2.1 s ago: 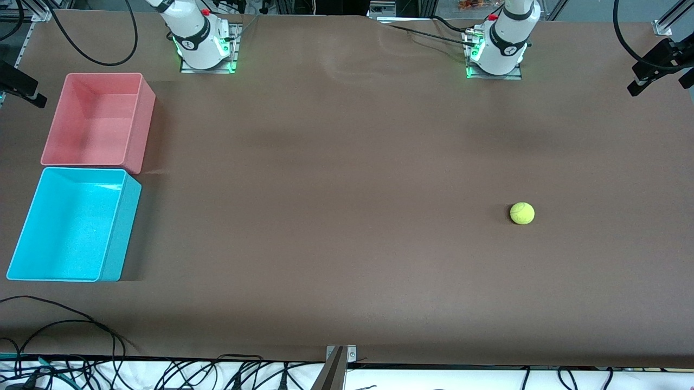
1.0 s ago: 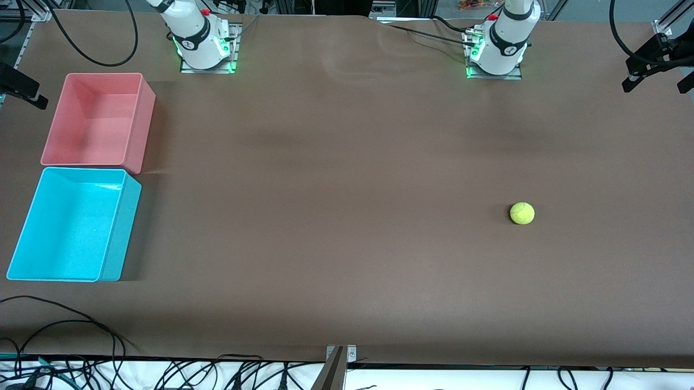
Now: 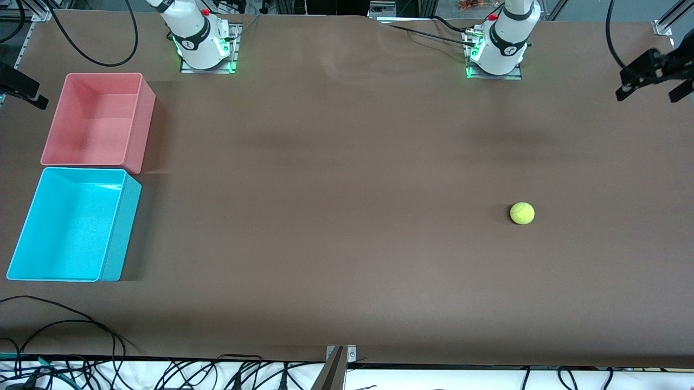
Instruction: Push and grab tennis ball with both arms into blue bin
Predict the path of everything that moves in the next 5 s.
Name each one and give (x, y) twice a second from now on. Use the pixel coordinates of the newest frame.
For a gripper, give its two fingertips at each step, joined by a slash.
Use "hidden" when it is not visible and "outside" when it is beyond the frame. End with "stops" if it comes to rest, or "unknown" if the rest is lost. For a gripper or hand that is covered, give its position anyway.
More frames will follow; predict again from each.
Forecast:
right gripper: (619, 100)/(672, 101) (612, 128)/(661, 130) (600, 152)/(645, 153) (585, 171)/(626, 170) (573, 191)/(612, 190) (563, 209)/(596, 207) (568, 217)/(583, 211) (566, 215)/(577, 213) (556, 213)/(567, 214) (549, 215)/(560, 217) (543, 218)/(553, 220)

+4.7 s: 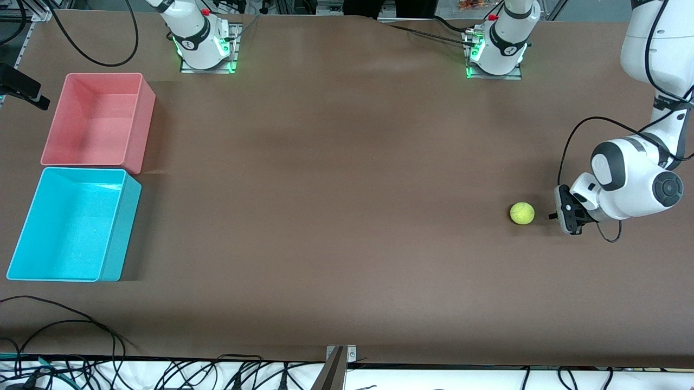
yellow tennis ball: (522, 213) (522, 213) (486, 207) (448, 201) (410, 194) (370, 186) (330, 178) (301, 171) (284, 168) (278, 168) (278, 168)
left gripper: (47, 108)/(49, 101) (47, 108)/(49, 101) (47, 108)/(49, 101) (47, 108)/(49, 101) (54, 111)/(56, 103) (78, 119)/(78, 111) (101, 126)/(101, 119) (154, 138)/(152, 128) (230, 150)/(229, 141) (267, 154)/(266, 146) (283, 159)/(282, 151)
right gripper: (549, 217)/(558, 219) (538, 219)/(548, 221) (523, 222)/(534, 226) (508, 226)/(519, 232) (506, 224)/(519, 235) (531, 211)/(549, 230) (556, 197)/(579, 224) (584, 180)/(614, 212) (606, 155)/(649, 183) (631, 90)/(651, 85) (618, 82)/(648, 72)

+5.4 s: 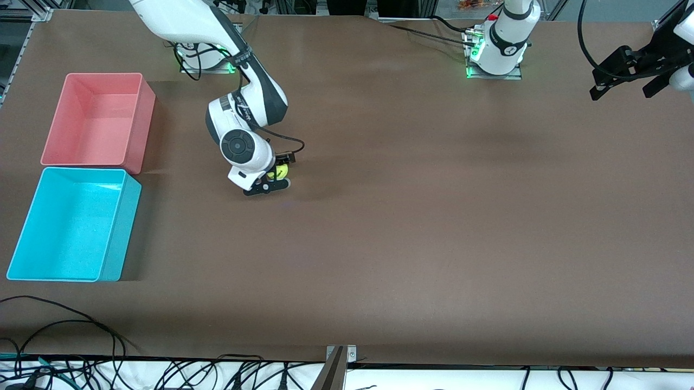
yellow tennis ball: (278, 169) (277, 171) (275, 173) (264, 175) (206, 179) (123, 188) (88, 196) (99, 199) (109, 201) (114, 203) (115, 204)
left gripper: (293, 165)/(292, 156) (292, 167)/(292, 159) (290, 168)/(290, 160) (280, 171)/(280, 163) (223, 176)/(222, 167) (138, 188)/(136, 178) (103, 197)/(101, 188) (111, 198)/(109, 190) (99, 194)/(97, 187) (72, 187)/(70, 180) (79, 174)/(77, 165)
right gripper: (594, 99)/(647, 96) (599, 97)/(651, 93) (599, 97)/(651, 93) (596, 96)/(648, 93) (587, 92)/(640, 95) (588, 106)/(642, 110) (588, 117)/(643, 121) stops

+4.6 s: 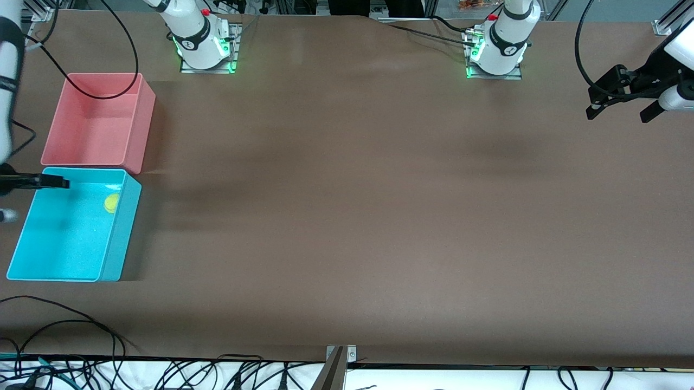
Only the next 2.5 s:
left gripper: (69, 186)/(67, 180) (80, 173)/(78, 163) (91, 160)/(88, 147) (95, 149)/(92, 134) (96, 138)/(94, 123) (97, 128)/(96, 112)

